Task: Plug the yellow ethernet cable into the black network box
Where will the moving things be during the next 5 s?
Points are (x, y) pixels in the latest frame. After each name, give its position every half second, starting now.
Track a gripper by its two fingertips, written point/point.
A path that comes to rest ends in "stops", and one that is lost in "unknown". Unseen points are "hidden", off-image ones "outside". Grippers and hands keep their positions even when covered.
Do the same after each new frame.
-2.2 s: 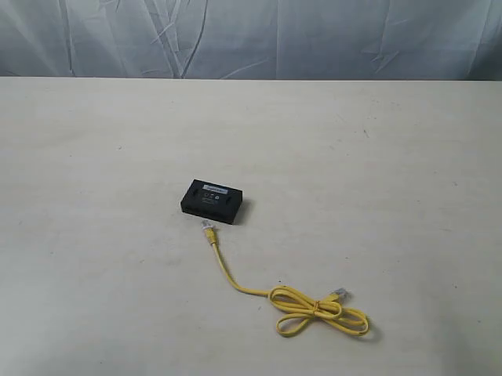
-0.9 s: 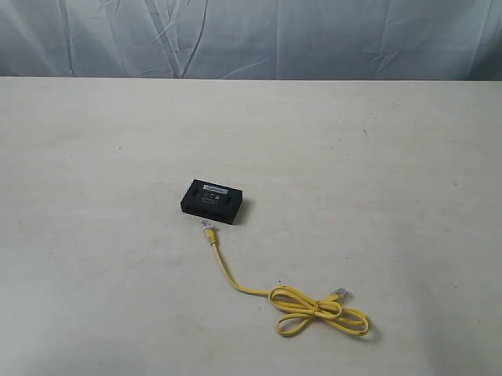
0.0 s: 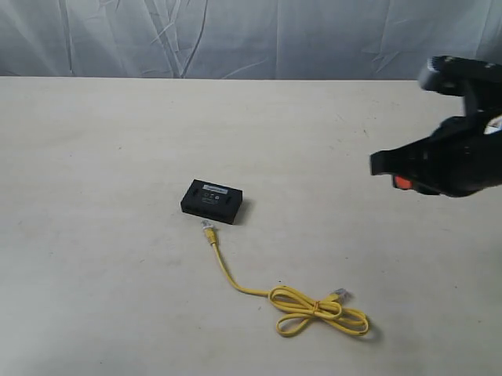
yellow ethernet cable: (302, 300) (302, 300) (302, 300) (302, 300) (302, 300) (310, 287) (330, 261) (373, 257) (383, 260) (370, 261) (355, 250)
robot's left gripper: outside outside outside outside outside outside outside outside outside outside (28, 149)/(29, 149)
robot's right gripper: (394, 184)/(394, 184) (256, 234)/(256, 234) (218, 252)/(218, 252) (217, 247)/(218, 246) (209, 259)/(231, 249) (225, 261)/(228, 260) (233, 226)/(235, 224) (294, 245)/(296, 244) (292, 244)/(293, 242) (291, 243)/(292, 242) (259, 220)/(261, 219)

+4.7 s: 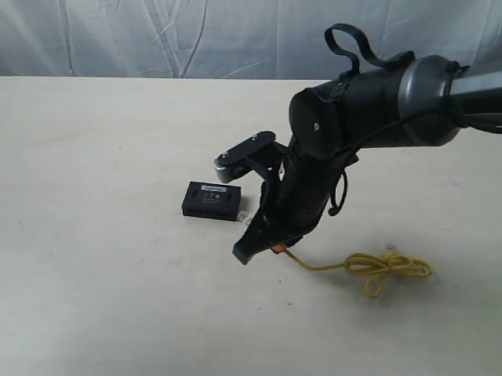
yellow ethernet cable: (364, 261) (348, 242) (380, 245) (377, 235) (363, 217) (344, 197) (335, 197) stops
robot's left gripper: outside (121, 148)/(121, 148) (205, 170)/(205, 170) (197, 198)/(197, 198) (178, 171)/(178, 171) (181, 190)/(181, 190) (192, 195)/(192, 195) (188, 190)/(189, 190) (194, 204)/(194, 204) stops
robot's right gripper: (276, 249)/(278, 248) (261, 231)/(262, 230) (293, 237)/(294, 235) (295, 230)/(296, 228) (286, 219)/(287, 218) (279, 210)/(280, 208) (266, 219)/(267, 217) (266, 223)/(267, 221) (268, 223)/(268, 221) (267, 228)/(268, 226) (266, 227)/(266, 225)

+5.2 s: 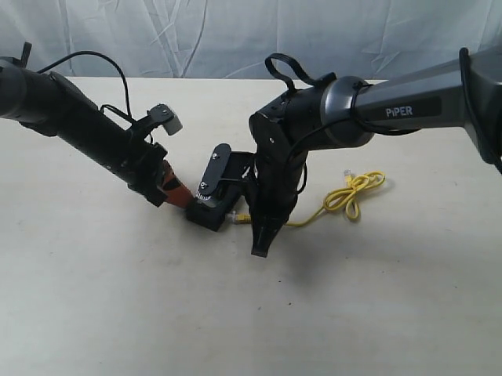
yellow ethernet cable: (332, 198) (332, 198) (332, 198) (332, 197) (331, 197) (330, 197) (331, 197) (331, 196) (330, 196) (327, 194) (323, 191)
robot's right gripper: (266, 227)/(266, 225) (267, 226)/(268, 224) (266, 222)/(266, 220) (269, 224)/(269, 222) (266, 221)/(266, 219) (266, 222)/(267, 220) (267, 225)/(267, 223) (268, 222)/(268, 220) (266, 222)/(267, 220) (260, 216)/(260, 214) (255, 219)/(255, 217)

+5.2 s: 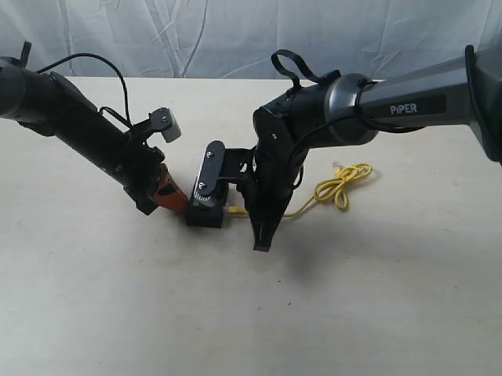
robot's left gripper: (191, 211)/(191, 211) (194, 211)/(194, 211) (143, 172)/(143, 172) (50, 140)/(50, 140) (5, 115)/(5, 115) stops
robot's right gripper: (255, 219)/(255, 217) (245, 219)/(251, 196) (301, 170)/(301, 170) (389, 120)/(390, 120) (496, 118)/(497, 118) outside outside outside outside outside outside

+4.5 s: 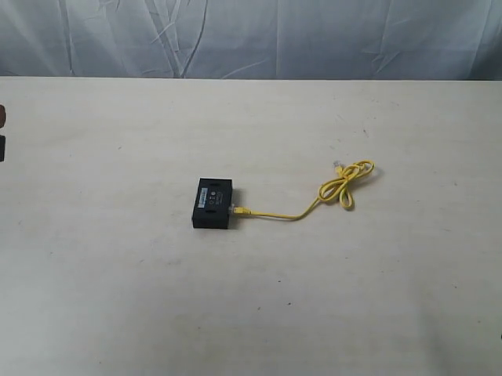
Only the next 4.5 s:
robot's left gripper: (2, 115)/(3, 115) (2, 115)/(3, 115) outside outside outside outside outside stops

